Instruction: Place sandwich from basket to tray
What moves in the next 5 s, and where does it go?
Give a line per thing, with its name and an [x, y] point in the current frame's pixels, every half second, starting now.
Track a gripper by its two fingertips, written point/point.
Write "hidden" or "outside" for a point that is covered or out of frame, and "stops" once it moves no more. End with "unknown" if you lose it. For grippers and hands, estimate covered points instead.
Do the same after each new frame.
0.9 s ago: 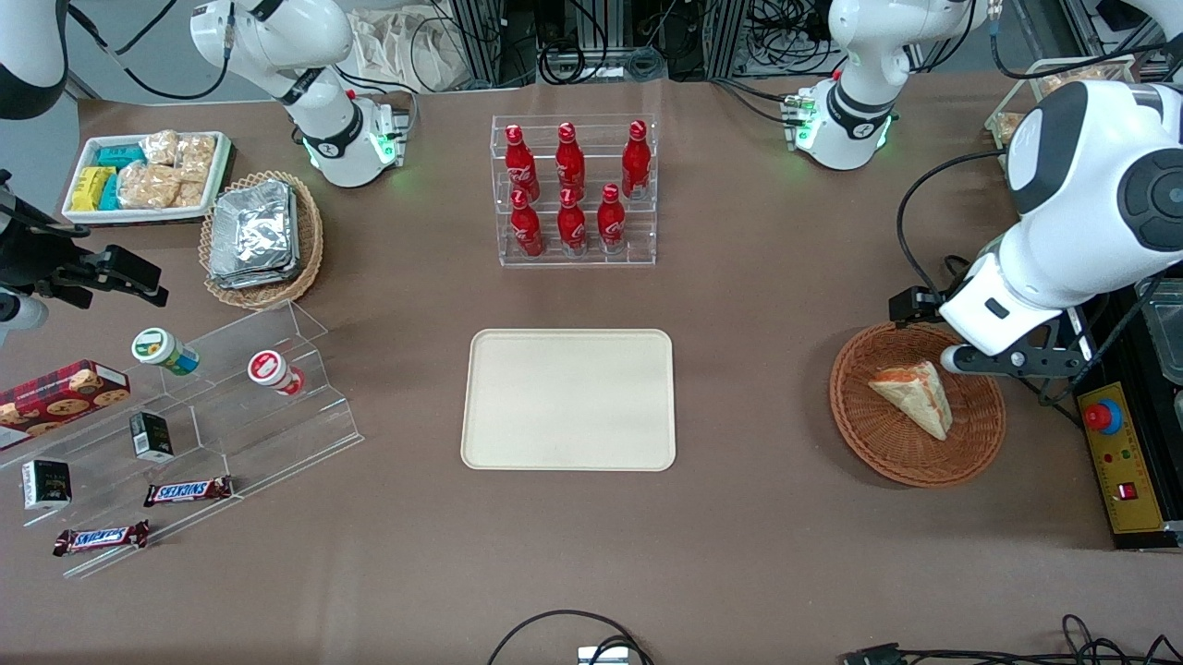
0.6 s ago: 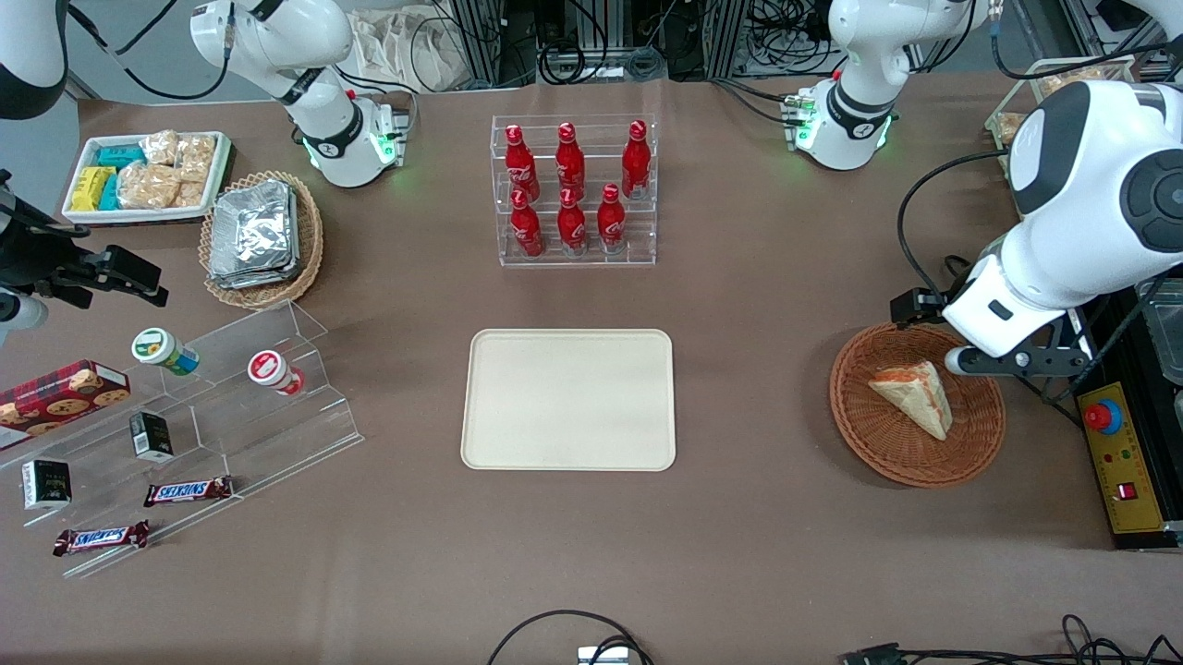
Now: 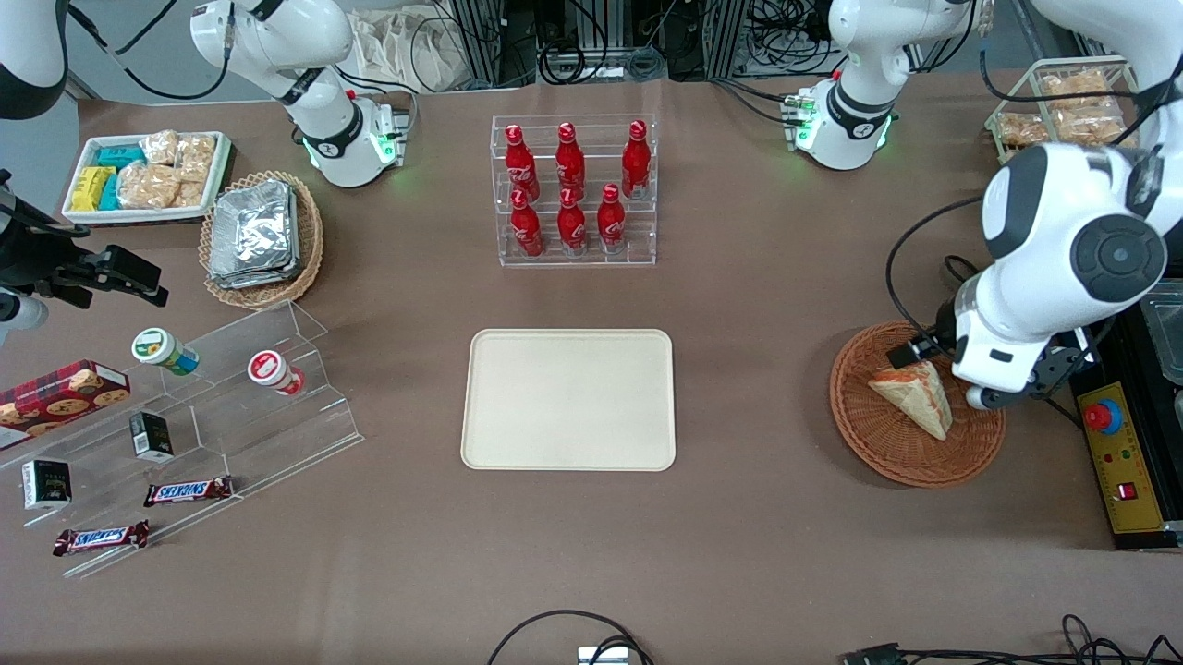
triangular sandwich: [915, 395] [915, 395] [915, 395] [920, 395] [929, 395] [937, 395] [816, 402] [706, 411] [663, 417] [642, 419] [647, 419]
gripper: [899, 359]/[953, 331] [916, 377]/[952, 337] [912, 390]/[941, 351] [904, 399]/[929, 362] [901, 401]/[920, 377] [924, 390]/[940, 378] [834, 371]/[847, 367] [699, 380]/[712, 381] [650, 397]/[661, 397] [639, 400]/[649, 400] [642, 396]/[680, 397]

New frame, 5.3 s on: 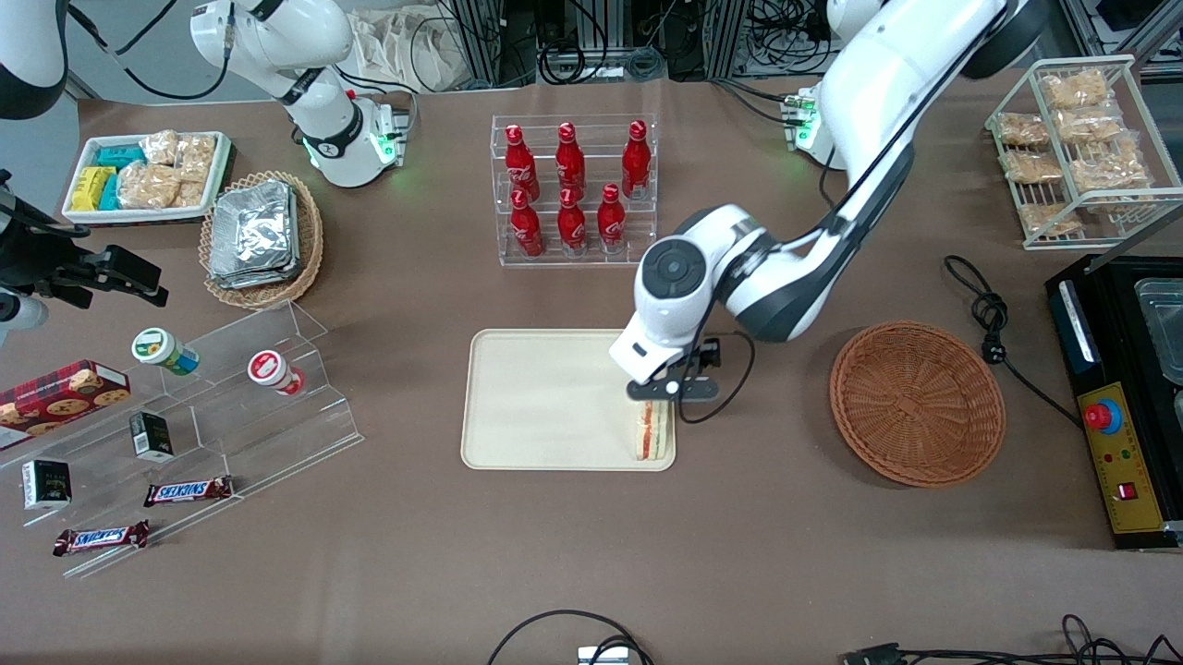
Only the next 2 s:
gripper: [644, 371]/[697, 370] [718, 307]/[776, 305] [850, 321]/[915, 313] [876, 349]/[940, 339] [918, 348]/[984, 340]

